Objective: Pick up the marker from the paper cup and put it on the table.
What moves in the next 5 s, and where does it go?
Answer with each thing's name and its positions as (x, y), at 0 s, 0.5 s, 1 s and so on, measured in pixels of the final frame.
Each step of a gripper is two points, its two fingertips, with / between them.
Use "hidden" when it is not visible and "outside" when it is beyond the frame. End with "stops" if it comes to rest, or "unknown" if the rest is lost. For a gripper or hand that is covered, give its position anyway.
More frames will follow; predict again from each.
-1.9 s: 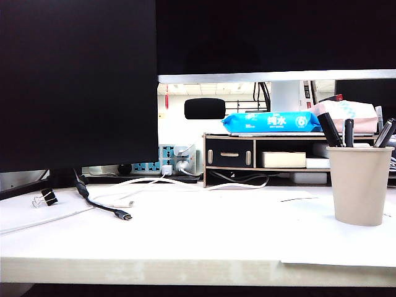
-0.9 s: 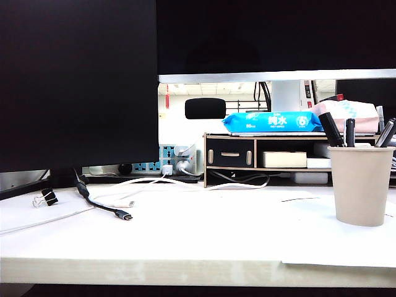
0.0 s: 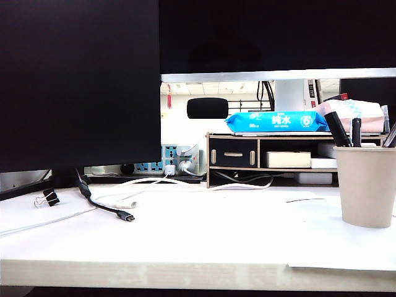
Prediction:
robot's left gripper: outside outside (127, 18)/(127, 18) (242, 55)/(242, 55) (267, 74)/(267, 74) stops
robot's right gripper: outside outside (389, 74)/(390, 74) (391, 76)/(391, 76) (379, 90)/(386, 92) (353, 78)/(365, 83) (325, 96)/(342, 101) (323, 103)/(339, 105) (323, 103)/(340, 105) (318, 115)/(334, 117) (318, 115)/(330, 117)

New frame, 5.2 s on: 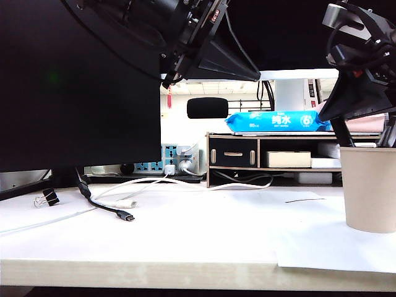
black marker: (351, 155) (349, 155) (346, 145) (335, 117) (334, 100) (326, 81) (286, 82) (233, 114) (215, 159) (212, 162) (204, 150)
beige paper cup: (373, 189) (371, 190) (368, 190) (363, 189) (362, 189) (363, 189) (363, 189) (363, 189) (363, 189) (366, 189) (368, 189)
robot's left gripper: (267, 74)/(267, 74) (267, 74)/(267, 74) (267, 74)/(267, 74) (267, 74)/(267, 74) (266, 74)/(266, 74) (261, 79)/(261, 79) (203, 58)/(203, 58) (176, 40)/(176, 40) (168, 41)/(168, 41) (166, 44)/(166, 44) (165, 46)/(165, 46)
robot's right gripper: (319, 114)/(329, 116) (320, 115)/(328, 116) (320, 111)/(328, 112) (310, 68)/(317, 70) (309, 50)/(316, 51) (310, 24)/(317, 26) (271, 19)/(277, 23) (210, 65)/(216, 68) (198, 121)/(205, 123) (199, 127)/(206, 129) (186, 105)/(192, 107)

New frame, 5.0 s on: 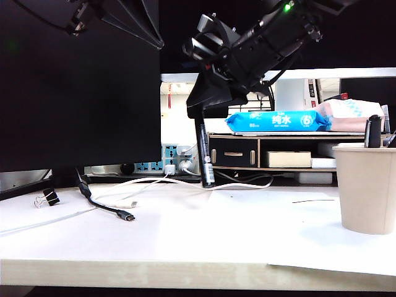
black marker: (204, 149) (210, 153) (212, 172) (217, 174) (199, 184) (179, 196) stops
robot's left gripper: (165, 46)/(165, 46) (168, 44)/(168, 44) (169, 42)/(169, 42) (169, 42)/(169, 42) (169, 42)/(169, 42) (163, 32)/(163, 32) outside outside outside outside outside
robot's right gripper: (186, 105)/(192, 108) (211, 112)/(216, 117) (211, 141)/(216, 147) (217, 142)/(222, 148) (219, 138)/(228, 148) (217, 123)/(217, 123) (226, 22)/(226, 23) outside outside outside outside

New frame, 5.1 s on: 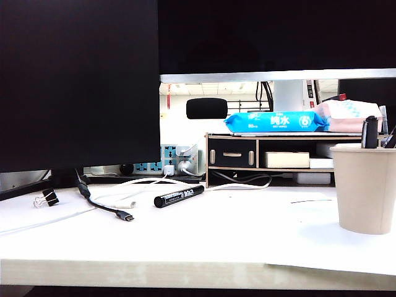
robot's left gripper: outside (23, 25)/(23, 25) (24, 25)/(24, 25) outside outside outside outside outside stops

